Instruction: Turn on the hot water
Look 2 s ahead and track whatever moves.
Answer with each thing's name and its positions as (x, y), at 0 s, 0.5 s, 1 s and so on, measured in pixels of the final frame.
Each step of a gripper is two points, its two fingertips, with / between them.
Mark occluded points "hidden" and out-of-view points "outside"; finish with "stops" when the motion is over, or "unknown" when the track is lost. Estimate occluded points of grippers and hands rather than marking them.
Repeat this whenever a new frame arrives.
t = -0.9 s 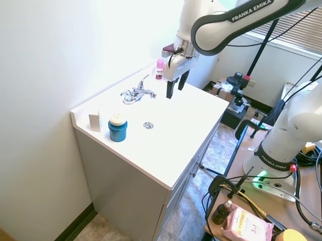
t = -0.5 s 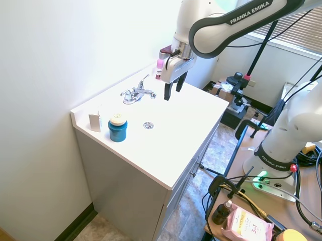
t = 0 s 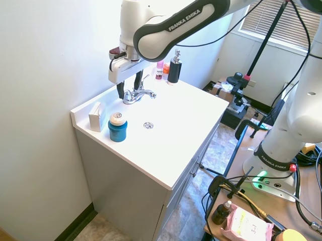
robot gripper: (122, 98)/(136, 89) (117, 96)/(131, 86) (119, 95)/(135, 86) (135, 99)/(150, 90) (146, 101)/(160, 92)

